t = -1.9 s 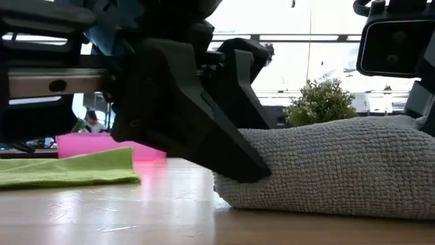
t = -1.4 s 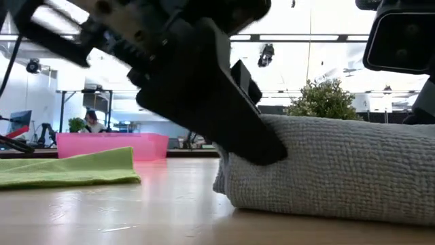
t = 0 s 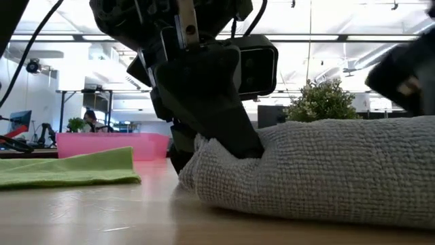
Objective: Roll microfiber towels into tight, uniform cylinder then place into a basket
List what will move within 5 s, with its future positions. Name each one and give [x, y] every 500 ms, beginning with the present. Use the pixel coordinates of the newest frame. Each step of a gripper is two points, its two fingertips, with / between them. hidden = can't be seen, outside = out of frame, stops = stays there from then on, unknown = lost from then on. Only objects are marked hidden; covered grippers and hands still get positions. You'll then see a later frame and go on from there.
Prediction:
robot's left gripper: [247, 166]/[247, 163] [249, 162]/[249, 159] [248, 161]/[249, 159] [251, 159]/[251, 157] [237, 172]/[236, 165] [248, 129]/[234, 114] [244, 74]/[230, 56] [227, 52]/[199, 62] [218, 77]/[189, 91] [248, 90]/[220, 107] [254, 125]/[228, 139]
robot's right gripper: outside outside/[387, 137] outside/[403, 161] outside outside outside outside outside outside outside outside

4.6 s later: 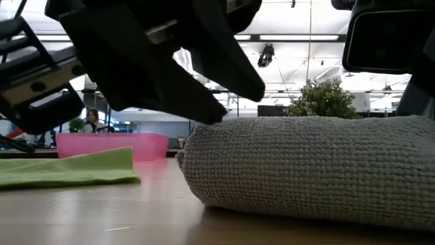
gray microfiber towel: [328, 171] [328, 172] [328, 174] [328, 177] [329, 181] [326, 180] [313, 177] [308, 183] [309, 182] [309, 171] [307, 171]
robot's left gripper: [254, 95]/[227, 112] [249, 131]/[216, 148] [268, 124]/[191, 164] [258, 130]/[201, 154] [265, 173]/[217, 200] [227, 183]/[216, 185] [187, 189]/[185, 188] outside/[168, 244] [165, 214]/[166, 211] [176, 192]/[177, 189] [180, 191]/[180, 188]
robot's right gripper: outside outside outside outside outside outside outside outside outside [428, 32]/[363, 76] outside/[358, 85]

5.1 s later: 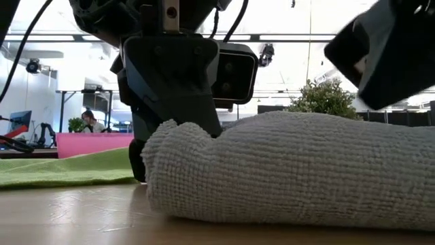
gray microfiber towel: [307, 171] [306, 176] [304, 180] [285, 195] [275, 180] [271, 175] [269, 166] [272, 169] [274, 173] [275, 177] [273, 180]
robot's left gripper: [180, 190]/[180, 188] [183, 186]/[183, 183] [188, 177]/[188, 174] [156, 186]/[155, 181] [124, 175]/[94, 149] [195, 20]/outside [188, 106]/[123, 98] [221, 221]/outside [206, 164]/[188, 171] [243, 62]/[242, 18] [230, 151]/[234, 112]
robot's right gripper: outside/[362, 110] outside/[365, 172] outside/[360, 228] outside outside [343, 242]/outside [314, 216]/[314, 222] [310, 221]/[310, 226] [333, 228]/[332, 233] [349, 234]/[347, 239] [360, 239]/[357, 244]

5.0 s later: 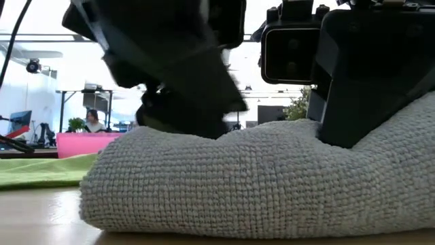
gray microfiber towel: [273, 180] [275, 184] [262, 195] [258, 199] [211, 194] [199, 86] [152, 99] [137, 137] [158, 148] [167, 151] [167, 151]
pink plastic basket: [112, 147] [112, 147] [112, 147] [112, 147] [112, 147] [112, 147] [112, 147] [116, 147] [132, 147] [139, 147] [139, 147]
robot's left gripper: [230, 151]/[234, 112] [207, 195]/[204, 180] outside outside outside [191, 56]/[191, 56] [140, 94]/[140, 94] [134, 139]/[134, 139] [166, 153]/[167, 153] [167, 146]/[176, 142] [164, 116]/[173, 111]
robot's right gripper: [360, 239]/[357, 244] [350, 234]/[347, 239] [342, 233]/[340, 238] [325, 201]/[322, 207] [379, 39]/[347, 95] [330, 11]/[328, 38] [323, 37]/[327, 57] [310, 46]/[319, 68] [306, 32]/[316, 57] [307, 32]/[316, 57] [303, 33]/[314, 58]

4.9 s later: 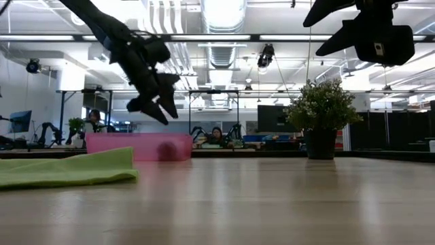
green microfiber towel: [65, 171] [65, 171] [65, 171] [65, 171] [65, 171] [65, 171] [65, 171] [65, 171] [65, 171] [66, 171] [91, 151]
robot's left gripper: [167, 124]/[176, 119] [157, 76]/[164, 68] [144, 23]/[144, 5] [144, 25]/[146, 13] [167, 7]/outside [147, 10]/outside [70, 18]/[65, 9] [55, 38]/[52, 30] [40, 28]/[38, 19] [29, 27]/[25, 17] outside
robot's right gripper: [305, 33]/[316, 58] [276, 13]/[284, 37] outside/[241, 21] [250, 5]/[249, 29] outside/[252, 24] outside/[244, 17] [159, 20]/[166, 43] [107, 124]/[110, 128] [112, 172]/[112, 168] [121, 198]/[124, 194] [158, 103]/[158, 103]

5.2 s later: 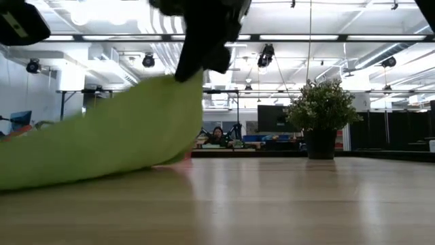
green microfiber towel: [107, 137] [111, 136] [119, 137] [124, 138] [126, 139] [128, 139] [126, 139] [136, 144] [146, 122] [186, 78] [191, 58]
robot's left gripper: outside [24, 46]/outside outside outside outside outside [53, 163]/[60, 137] [1, 215]/[8, 201] outside outside outside
robot's right gripper: [179, 79]/[179, 80] [198, 83]/[198, 83] [195, 77]/[195, 77] [204, 79]/[204, 79] [208, 67]/[208, 67] [207, 75]/[207, 75] [208, 76]/[208, 77] [211, 81]/[211, 81] [237, 51]/[237, 51] [263, 19]/[263, 19] [253, 21]/[253, 21]

